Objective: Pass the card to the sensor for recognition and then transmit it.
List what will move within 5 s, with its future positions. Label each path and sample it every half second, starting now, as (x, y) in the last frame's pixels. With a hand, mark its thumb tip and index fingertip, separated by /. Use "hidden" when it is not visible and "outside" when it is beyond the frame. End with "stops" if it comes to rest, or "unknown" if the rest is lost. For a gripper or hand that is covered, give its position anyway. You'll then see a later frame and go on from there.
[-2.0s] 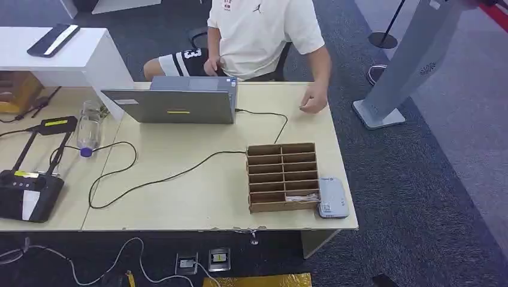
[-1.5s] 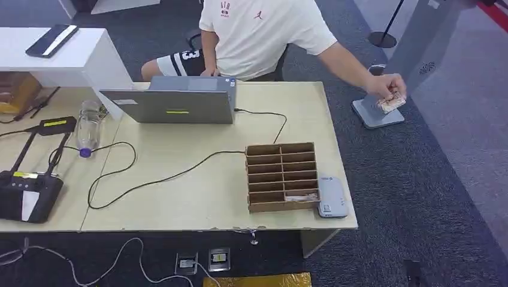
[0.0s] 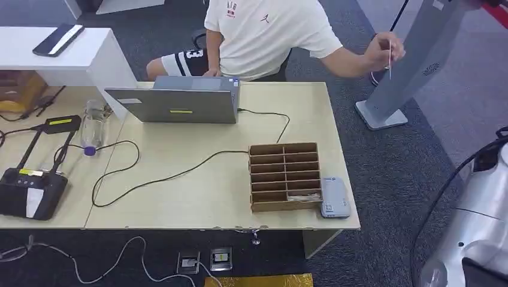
beige printed card: (390, 60) (369, 26) (342, 38) (319, 73) (327, 74) (334, 76) (342, 92) (349, 118) (363, 144) (369, 160) (364, 179)
human hand on the left: (219, 74)/(213, 79) (219, 73)/(213, 79) (218, 73)/(212, 79) (217, 73)/(210, 79) (217, 73)/(210, 79) (217, 73)/(210, 79) (213, 74)/(205, 80) (205, 75)/(195, 80) (202, 75)/(192, 80) stops
human hand on the right: (388, 53)/(393, 48) (364, 21)/(374, 16) (335, 31)/(339, 30) (309, 65)/(301, 68) (303, 83)/(299, 88) (296, 101)/(298, 109) (293, 113)/(296, 121) (292, 123)/(293, 129) (291, 125)/(291, 130) (291, 125)/(291, 131) (293, 120)/(294, 126)
left robot hand: outside outside outside (93, 274)/(86, 257) (94, 274)/(84, 257) (94, 274)/(83, 257) (96, 273)/(83, 256) (98, 272)/(84, 253) (94, 278)/(80, 262) (94, 281)/(81, 265) (94, 282)/(81, 266)
right robot hand: outside (375, 36)/(441, 2) (352, 56)/(394, 5) (322, 82)/(332, 14) (327, 79)/(335, 32) (331, 76)/(338, 50) (338, 91)/(345, 74) (346, 118)/(354, 102) (360, 146)/(366, 130) (366, 162)/(373, 147) (361, 181)/(366, 166)

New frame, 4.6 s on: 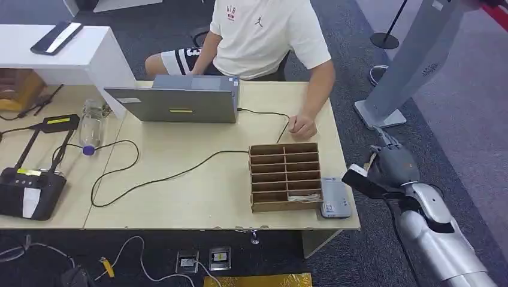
beige printed card: (370, 163) (363, 182) (350, 189) (345, 188) (341, 188) (337, 191) (333, 193) (343, 142) (353, 91) (347, 65) (318, 77)
pale card: (305, 197) (305, 197) (304, 195) (302, 190) stops
human hand on the right: (291, 125)/(291, 131) (294, 119)/(295, 125) (288, 142)/(287, 151) (286, 139)/(286, 147) (289, 133)/(290, 142) (295, 126)/(296, 135) (300, 120)/(302, 128) (320, 102)/(324, 108) (340, 84)/(346, 87) (342, 75)/(348, 78) (318, 81)/(320, 86)
left robot hand: (94, 281)/(81, 266) (94, 282)/(81, 266) (93, 282)/(80, 266) (93, 282)/(80, 265) (93, 282)/(80, 265) (92, 281)/(80, 264) (92, 281)/(79, 264) (91, 275)/(75, 257) (90, 269)/(71, 251) (88, 265)/(68, 246) (86, 263)/(66, 244)
right robot hand: (367, 166)/(374, 150) (360, 185)/(364, 170) (348, 193)/(350, 177) (343, 192)/(343, 176) (339, 192)/(339, 177) (335, 196)/(335, 180) (331, 199)/(330, 183) (340, 147)/(342, 129) (350, 96)/(355, 76) (348, 69)/(355, 44) (329, 80)/(336, 45)

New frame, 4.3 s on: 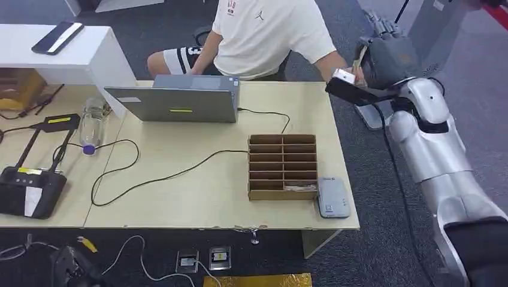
beige printed card: (359, 60) (329, 72) (300, 84) (271, 96) (267, 97) (263, 98) stops
human hand on the right: (352, 73)/(360, 75) (328, 78)/(331, 82) (303, 84)/(302, 90) (279, 90)/(274, 98) (269, 95)/(266, 103) (258, 101)/(259, 109) (252, 105)/(254, 112) stops
left robot hand: (89, 266)/(69, 247) (87, 264)/(67, 244) (84, 262)/(64, 242) (82, 260)/(62, 240) (87, 266)/(71, 248) (92, 273)/(80, 255) (95, 277)/(84, 260) (93, 278)/(81, 261) (91, 279)/(78, 261) (89, 280)/(74, 262) (88, 280)/(72, 262)
right robot hand: (356, 65)/(362, 44) (337, 76)/(343, 45) (318, 86)/(325, 46) (299, 97)/(306, 48) (309, 126)/(303, 79) (318, 156)/(300, 110) (321, 177)/(298, 131) (313, 185)/(298, 136) (305, 194)/(296, 144) (298, 206)/(291, 157) (299, 208)/(291, 162)

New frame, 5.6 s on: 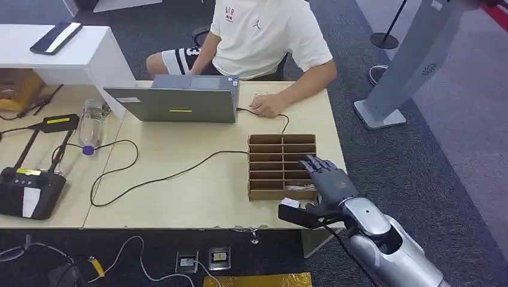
pale card: (301, 188) (301, 188) (301, 188) (301, 188) (302, 189) (302, 188) (327, 142) (333, 103) (334, 73) (321, 72) (327, 49)
human hand on the right: (251, 105)/(253, 112) (252, 105)/(254, 112) (252, 105)/(254, 112) (252, 105)/(254, 112) (252, 105)/(254, 112) (252, 105)/(254, 112) (262, 99)/(265, 105) (292, 83)/(298, 85) (315, 72)/(323, 68) (312, 74)/(320, 64) (320, 57)/(329, 42)
left robot hand: (86, 280)/(70, 262) (86, 280)/(70, 262) (85, 280)/(69, 262) (84, 279)/(68, 261) (83, 278)/(67, 259) (83, 278)/(67, 258) (87, 274)/(69, 255) (86, 269)/(68, 250) (87, 265)/(67, 247) (91, 265)/(73, 247) (98, 268)/(84, 249)
right robot hand: (306, 205)/(300, 161) (306, 205)/(301, 162) (303, 206)/(298, 163) (303, 195)/(301, 178) (303, 194)/(299, 182) (302, 193)/(298, 183) (322, 144)/(317, 127) (327, 106)/(321, 88) (328, 78)/(322, 59) (318, 87)/(313, 65) (331, 92)/(321, 48)

